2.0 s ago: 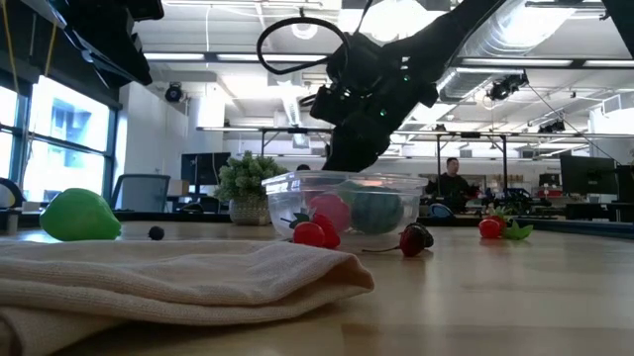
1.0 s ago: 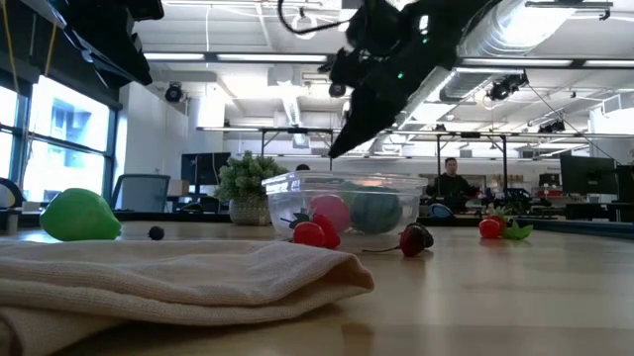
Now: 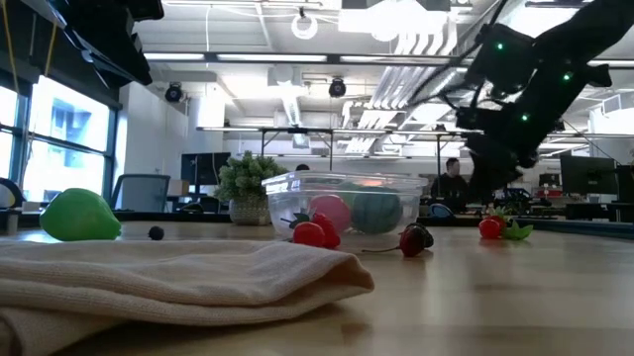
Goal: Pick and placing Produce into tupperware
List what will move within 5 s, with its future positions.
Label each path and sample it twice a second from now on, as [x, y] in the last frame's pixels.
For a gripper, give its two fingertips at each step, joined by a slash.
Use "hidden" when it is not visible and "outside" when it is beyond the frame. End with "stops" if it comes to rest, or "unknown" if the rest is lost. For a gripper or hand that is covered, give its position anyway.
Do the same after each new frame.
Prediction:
red strawberry: [494, 222] [494, 222] [494, 222] hidden hidden hidden hidden [479, 208] [421, 142] [371, 118] hidden
robot's right gripper: [464, 201]/[471, 199] [481, 212]/[492, 214] [488, 218]/[503, 219] [482, 231]/[498, 231] [477, 234]/[492, 232] [477, 233]/[488, 232] [477, 233]/[487, 232] [465, 219]/[475, 219] [407, 150]/[414, 152] [352, 94]/[356, 101] [345, 184]/[348, 187]

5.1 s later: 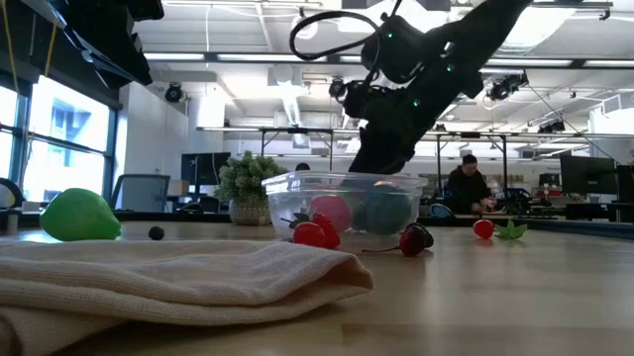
robot's right gripper: [345, 191]/[348, 193] [344, 190]/[346, 193] [343, 190]/[346, 193] [359, 134]/[362, 139] [437, 146]/[439, 150] [474, 188]/[479, 192] [479, 213]/[486, 215] [478, 233]/[484, 232] [476, 238]/[481, 237] stops

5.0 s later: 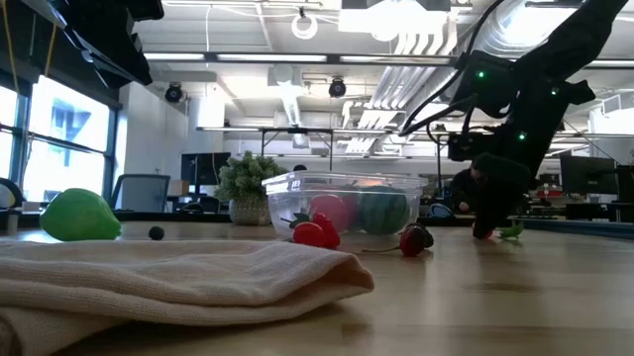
red radish with green leaves: [496, 230] [436, 184] [377, 137] [350, 149] [346, 191] [348, 199] [350, 207] hidden hidden hidden hidden
robot's right gripper: [475, 236]/[477, 236] [434, 197]/[436, 197] [354, 96]/[355, 101] [325, 152]/[327, 155] [335, 190]/[336, 192] [335, 191]/[336, 192] [337, 193]/[339, 195] [335, 180]/[337, 182] [341, 159]/[343, 162] [357, 133]/[357, 134] [374, 137]/[375, 137]

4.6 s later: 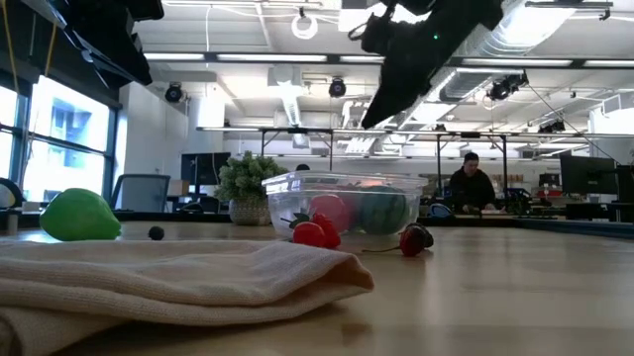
clear plastic container: [345, 208] [345, 208] [345, 208] [345, 208] [353, 206] [362, 209] stops
small striped watermelon: [383, 211] [383, 211] [383, 211] [383, 211] [390, 209] [397, 211] stops
round pink fruit: [328, 214] [328, 214] [328, 214] [328, 214] [339, 212] [349, 215] stops
robot's right gripper: [364, 128]/[364, 129] [367, 133]/[368, 134] [351, 160]/[351, 160] [353, 185]/[353, 185] [357, 193]/[357, 193] [367, 193]/[367, 193] [359, 151]/[359, 151] [417, 111]/[417, 111] [489, 148]/[489, 148] [482, 153]/[482, 153] [490, 98]/[490, 98]

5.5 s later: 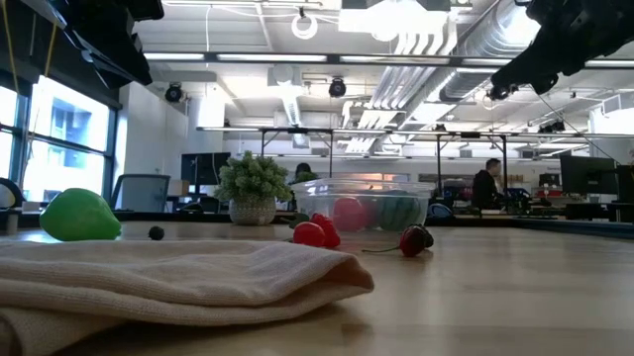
robot's left gripper: [150, 82]/[150, 82] [141, 66]/[141, 66] [155, 75]/[155, 75] [172, 56]/[172, 56] [139, 28]/[136, 14] [86, 77]/[74, 50] [74, 144]/[54, 134] [99, 151]/[80, 141] [104, 171]/[80, 167] [92, 197]/[71, 205] [93, 213]/[77, 220]

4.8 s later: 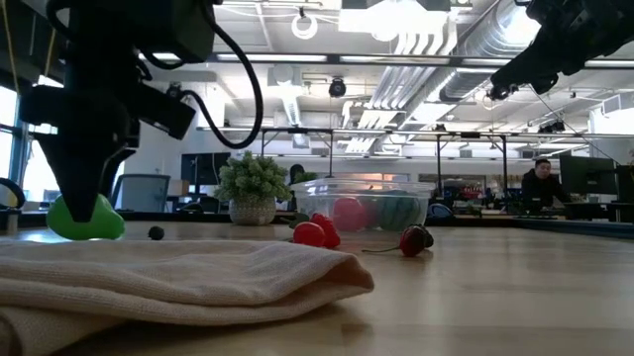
green pear: [85, 216] [85, 216] [85, 216] [86, 216] [87, 216] [99, 211] [210, 136] [322, 62] [338, 120] [332, 170] [329, 190]
robot's left gripper: [97, 211]/[83, 220] [95, 213]/[79, 221] [91, 220]/[71, 231] [89, 223]/[72, 235] [89, 223]/[75, 233] [100, 219]/[87, 228] [193, 156]/[186, 154] [338, 61]/[347, 42] [345, 146]/[355, 136] [327, 182]/[337, 178] [325, 197]/[333, 194]

